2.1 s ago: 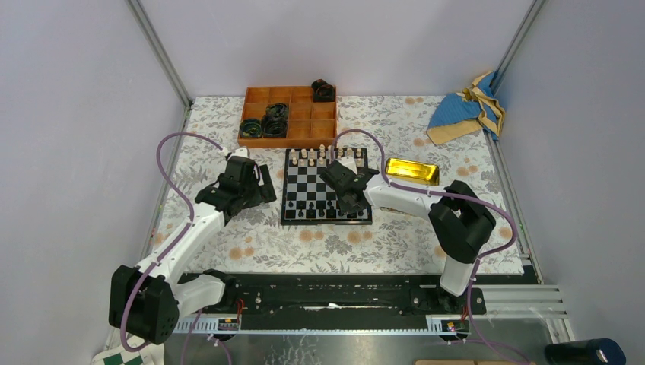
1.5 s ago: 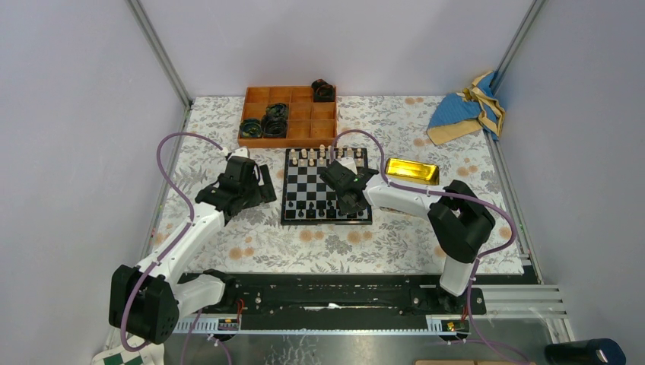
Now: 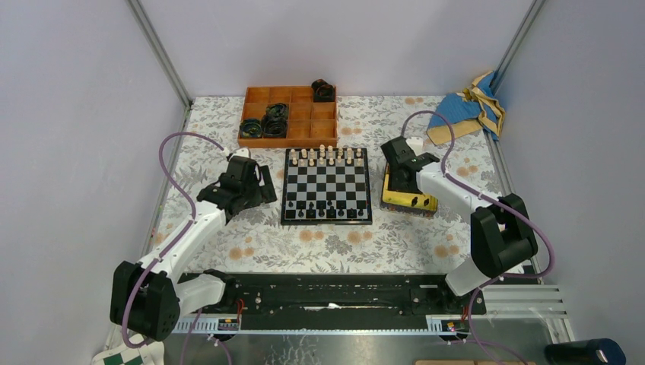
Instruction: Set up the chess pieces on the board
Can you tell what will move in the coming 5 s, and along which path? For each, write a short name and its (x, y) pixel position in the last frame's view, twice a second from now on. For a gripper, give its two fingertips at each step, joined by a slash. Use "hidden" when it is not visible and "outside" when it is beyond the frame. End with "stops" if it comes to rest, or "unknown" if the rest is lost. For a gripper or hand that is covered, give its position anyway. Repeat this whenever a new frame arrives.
left gripper: (265, 166)/(274, 199) (266, 166)/(274, 199) (266, 165)/(274, 199) (266, 165)/(274, 199) (266, 165)/(274, 199) (266, 165)/(274, 199) (266, 165)/(274, 198) (262, 163)/(272, 195) (254, 165)/(268, 197) (249, 167)/(266, 199) (242, 169)/(261, 200)
right gripper: (400, 191)/(410, 191) (408, 196)/(418, 197) (410, 198)/(419, 200) (411, 199)/(418, 200) (411, 200)/(417, 201) (411, 198)/(416, 199) (409, 193)/(414, 194) (393, 182)/(399, 182) (354, 188)/(360, 187) (317, 196)/(324, 195) (295, 199)/(301, 198)

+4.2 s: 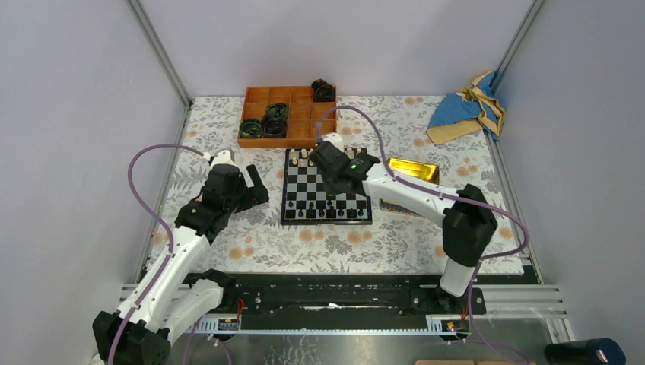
left gripper: (251, 166)/(266, 199) (248, 168)/(265, 200) (237, 169)/(257, 200) stops
right gripper: (334, 194)/(340, 193) (304, 198)/(310, 197) (288, 201)/(294, 200) (286, 206)/(292, 204) (286, 208)/(292, 206) (286, 209)/(292, 207) (286, 209)/(292, 207) (286, 209)/(293, 207) (285, 209)/(293, 207) (285, 208)/(293, 206) (293, 200)/(301, 198)

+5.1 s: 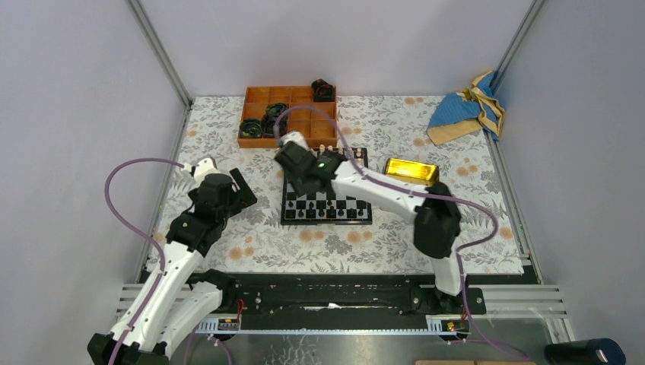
right gripper: (300, 195)/(308, 193) (374, 191)/(383, 191) (413, 192)/(422, 194) (420, 196)/(429, 198) (422, 198)/(431, 200) (423, 200)/(431, 202) (423, 201)/(429, 202) (423, 201)/(429, 202) (421, 185)/(427, 186) (387, 175)/(393, 175) (358, 186)/(364, 185)

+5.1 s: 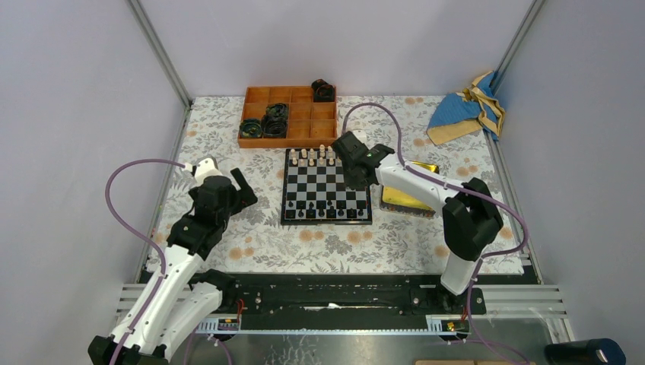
left gripper: (235, 169)/(255, 200) (235, 169)/(255, 200) (236, 169)/(256, 200) (236, 169)/(256, 200) (237, 169)/(256, 200) (237, 169)/(256, 200) (243, 168)/(260, 199) (294, 159)/(299, 193) (359, 156)/(351, 189) (400, 171)/(382, 197) (419, 176)/(398, 200)
right gripper: (354, 188)/(360, 187) (349, 193)/(356, 192) (349, 198)/(355, 197) (348, 202)/(355, 201) (347, 201)/(356, 200) (350, 194)/(358, 193) (373, 181)/(381, 180) (416, 175)/(424, 177) (429, 176)/(437, 179) (431, 181)/(440, 184) (433, 185)/(440, 188)

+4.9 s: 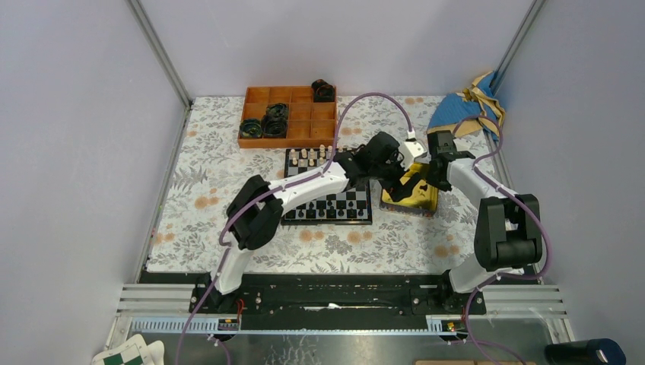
gold rectangular tin: (410, 186) (410, 183) (409, 180) (408, 180) (405, 176) stops
left gripper: (418, 175)/(397, 200) (419, 175)/(399, 200) (418, 173)/(399, 198) (418, 175)/(400, 200) (411, 178)/(393, 203) (400, 178)/(384, 205) (390, 178)/(375, 206) (380, 178)/(365, 207) (370, 178)/(356, 208) (359, 178)/(347, 210) (349, 178)/(338, 211)
right gripper: (432, 185)/(440, 188) (433, 184)/(440, 186) (433, 181)/(439, 183) (431, 179)/(437, 182) (429, 175)/(435, 176) (427, 174)/(433, 175) (425, 173)/(432, 175) (423, 172)/(430, 174) (421, 171)/(428, 173) stops

